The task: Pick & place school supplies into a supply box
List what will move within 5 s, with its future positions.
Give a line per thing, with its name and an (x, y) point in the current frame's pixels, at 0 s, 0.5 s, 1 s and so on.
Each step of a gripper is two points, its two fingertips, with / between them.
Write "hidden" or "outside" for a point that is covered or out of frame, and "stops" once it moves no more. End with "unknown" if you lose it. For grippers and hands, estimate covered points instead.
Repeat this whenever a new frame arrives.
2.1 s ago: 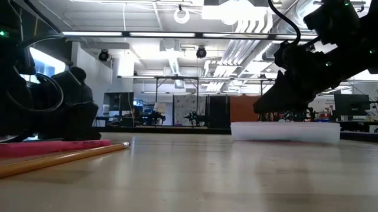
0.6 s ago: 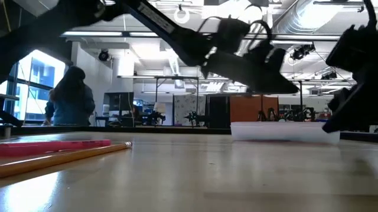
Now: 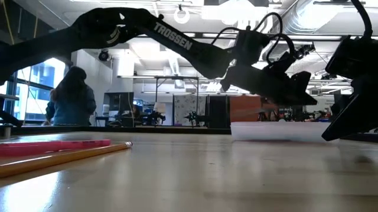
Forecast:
translucent white plastic box: (285, 132) (285, 132) (285, 132) (285, 132) (285, 132) (285, 132) (282, 132) (281, 132) (288, 132) (290, 132) (293, 132)
robot's left gripper: (314, 101)/(317, 101) (311, 92)/(320, 91) (246, 62)/(250, 60) outside outside outside outside stops
robot's right gripper: (333, 134)/(328, 137) (321, 128)/(318, 131) (291, 102)/(290, 101) (254, 114)/(255, 112) (241, 113)/(241, 112) (249, 122)/(247, 120) (251, 134)/(249, 132) (249, 135)/(249, 135) (260, 126)/(260, 125) (280, 129)/(280, 129) (279, 127)/(279, 127)

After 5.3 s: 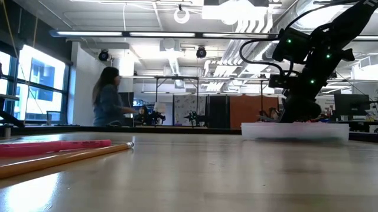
translucent white plastic box: (295, 132) (295, 132) (295, 132) (307, 132) stops
robot's left gripper: outside (105, 34)/(108, 34) (100, 45)/(104, 46) (100, 45)/(103, 46) (94, 45)/(97, 46) (80, 54)/(85, 53) outside outside outside outside outside
robot's right gripper: (279, 128)/(279, 128) (279, 127)/(279, 127) (272, 123)/(272, 122) (290, 132)/(290, 131) (282, 127)/(281, 122) (224, 52)/(222, 57) (222, 46)/(219, 50) (226, 55)/(223, 59) stops

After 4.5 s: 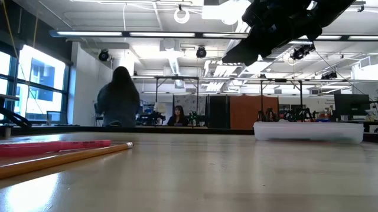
black pen: hidden (1, 138) (4, 139) (5, 140) (7, 140) (9, 137) (56, 116) (148, 78) (192, 50) (201, 31) (203, 27)
robot's left gripper: outside outside outside outside outside outside (24, 120)/(26, 118) (167, 71)/(169, 69) (190, 57)/(190, 55) (198, 42)/(198, 40) (199, 40)/(200, 38)
robot's right gripper: (226, 56)/(223, 60) (225, 57)/(223, 60) (225, 56)/(222, 60) (225, 56)/(222, 60) (225, 56)/(222, 60) (225, 56)/(222, 60) (226, 55)/(223, 59) (212, 44)/(208, 49) (205, 38)/(203, 44) (204, 28)/(201, 35) (206, 26)/(202, 33)

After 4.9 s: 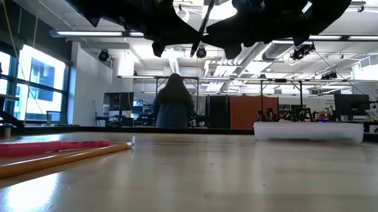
black pen: (203, 28) (203, 24) (203, 22) (204, 21) (204, 21) (205, 24) (227, 46) (263, 79) (302, 115) hidden hidden
robot's left gripper: (200, 38)/(200, 36) (201, 35)/(202, 32) (202, 33)/(202, 31) (202, 34)/(202, 32) (203, 33)/(203, 30) (202, 35)/(202, 33) (195, 49)/(200, 41) (189, 61)/(194, 55) (188, 63)/(194, 56) (187, 67)/(192, 58) (117, 88)/(121, 83)
robot's right gripper: (206, 31)/(203, 38) (203, 18)/(200, 25) (201, 17)/(201, 19) (202, 10)/(200, 16) (202, 8)/(200, 12) (200, 16)/(200, 17) (206, 61)/(206, 62) (259, 83)/(260, 83) (295, 115)/(296, 115) (298, 121)/(300, 119) (245, 92)/(247, 91)

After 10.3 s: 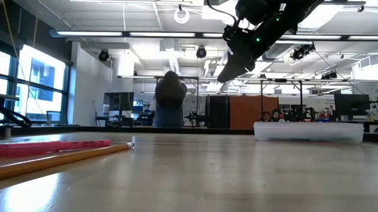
pink pen: (52, 147) (52, 147) (50, 147) (49, 147) (48, 147) (48, 147) (48, 147) (48, 147) (48, 147) (53, 147) (73, 147)
robot's left gripper: outside outside (16, 104)/(25, 90) (61, 99)/(70, 87) (80, 101)/(88, 91) (87, 59)/(93, 49) (86, 52)/(92, 43) stops
robot's right gripper: (218, 80)/(220, 81) (218, 79)/(220, 80) (217, 79)/(219, 80) (210, 61)/(207, 65) (197, 47)/(179, 45) (128, 59)/(113, 61) (109, 131)/(98, 130) (121, 154)/(111, 152) (121, 170)/(114, 168) (122, 180)/(120, 179) (134, 112)/(134, 112)

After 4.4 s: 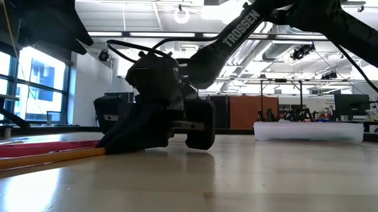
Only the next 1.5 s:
pink pen: (48, 147) (69, 147) (89, 148) (110, 148)
robot's right gripper: (125, 181)/(123, 181) (123, 118)/(123, 118) (203, 87)/(203, 87) (247, 49)/(247, 49)

